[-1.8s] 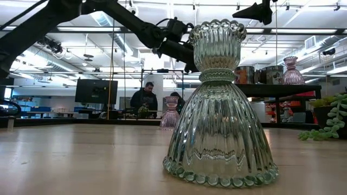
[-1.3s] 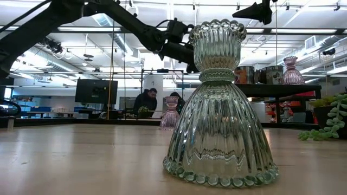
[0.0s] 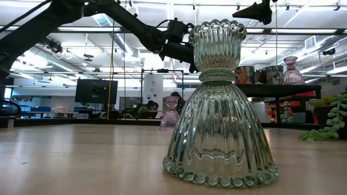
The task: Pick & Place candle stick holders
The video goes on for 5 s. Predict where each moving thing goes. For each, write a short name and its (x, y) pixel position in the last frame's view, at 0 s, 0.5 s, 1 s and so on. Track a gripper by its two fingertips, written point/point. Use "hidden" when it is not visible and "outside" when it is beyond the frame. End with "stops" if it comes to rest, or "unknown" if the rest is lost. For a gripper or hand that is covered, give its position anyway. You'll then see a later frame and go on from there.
robot's left gripper: (217, 66)/(225, 58) (218, 65)/(225, 54) (216, 63)/(223, 53) (214, 50)/(218, 38) (206, 30)/(215, 18) (167, 29)/(187, 16) (162, 81)/(185, 69) (169, 96)/(190, 86) (161, 104)/(183, 97) (170, 107)/(188, 99) (177, 107)/(192, 97)

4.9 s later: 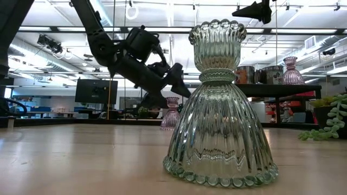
pink glass candlestick holder: (172, 114) (174, 114) (175, 114) (178, 110) (183, 81) (174, 68) (152, 105) (129, 117) (114, 116) (115, 116) (130, 117)
robot's left gripper: (177, 107)/(193, 96) (181, 106)/(189, 99) (181, 107)/(189, 101) (185, 104)/(191, 98) (192, 75)/(196, 67) (184, 18)/(184, 7) (181, 5)/outside (169, 45)/(169, 42) (133, 16)/(132, 11) outside (103, 42)/(93, 41)
robot's right gripper: outside/(232, 15) outside/(232, 15) outside/(232, 15) outside/(232, 15) outside/(225, 4) outside/(210, 4) (195, 4)/(200, 33) (196, 13)/(201, 41) (199, 22)/(205, 48) (199, 21)/(205, 47) (196, 27)/(208, 51)

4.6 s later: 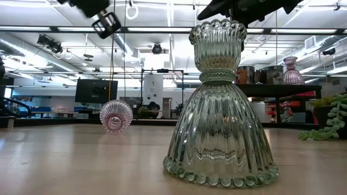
pink glass candlestick holder: (116, 116) (134, 117) (152, 118) (165, 118) (164, 117) (167, 118) (171, 119) (164, 119) (148, 118) (133, 117) (126, 117)
robot's left gripper: outside (108, 45)/(95, 46) (151, 64)/(125, 72) (175, 96)/(148, 108) (170, 119)/(142, 129) (177, 122)/(156, 130) (186, 115)/(169, 125) (193, 106)/(181, 116) (182, 109)/(172, 117) (176, 105)/(167, 113) (153, 73)/(138, 74)
robot's right gripper: (198, 21)/(205, 48) (196, 27)/(208, 52) stops

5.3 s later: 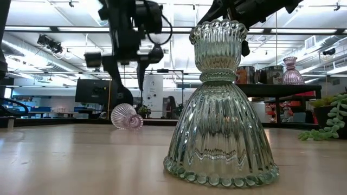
pink glass candlestick holder: (127, 117) (141, 86) (154, 54) (168, 23) hidden hidden hidden hidden hidden hidden hidden
robot's left gripper: (140, 90)/(123, 92) (148, 126)/(132, 130) (148, 118)/(139, 120) (182, 21)/(180, 16) outside outside outside outside outside outside outside
robot's right gripper: (197, 29)/(209, 53) (197, 28)/(209, 53) (198, 27)/(209, 53) (192, 5)/(199, 35) outside outside outside outside outside outside/(232, 11) (243, 43)/(257, 55)

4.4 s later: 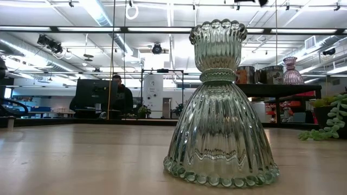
pink glass candlestick holder: hidden hidden (269, 56) (266, 63) (263, 66) (263, 66) (263, 69) (262, 71) (260, 72) (257, 73) (255, 73)
robot's right gripper: outside/(224, 1) (240, 35)/(253, 48) (249, 65)/(263, 74) (249, 75)/(264, 82) (246, 78)/(261, 84) (247, 77)/(265, 84) (247, 75)/(263, 81) (248, 69)/(260, 75) (245, 64)/(257, 70) (243, 59)/(254, 65) (237, 32)/(249, 36)

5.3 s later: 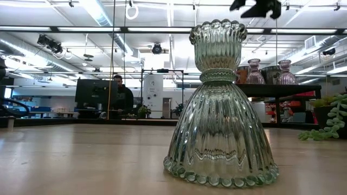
pale green glass candlestick holder: (220, 108) (220, 108) (220, 108) (223, 109) (229, 109) (232, 108) (228, 98) (218, 50) (198, 1) hidden (182, 1)
robot's left gripper: outside (137, 2)/outside (124, 33)/(110, 2) (158, 65)/(143, 27) (211, 82)/(224, 54) (231, 79)/(248, 49) (241, 81)/(251, 68) (228, 36)/(234, 24) outside outside outside
robot's right gripper: (230, 10)/(240, 17) outside outside/(246, 3) outside/(248, 13) outside/(248, 16) (245, 1)/(250, 18) (246, 2)/(250, 18) outside/(248, 14) outside outside outside

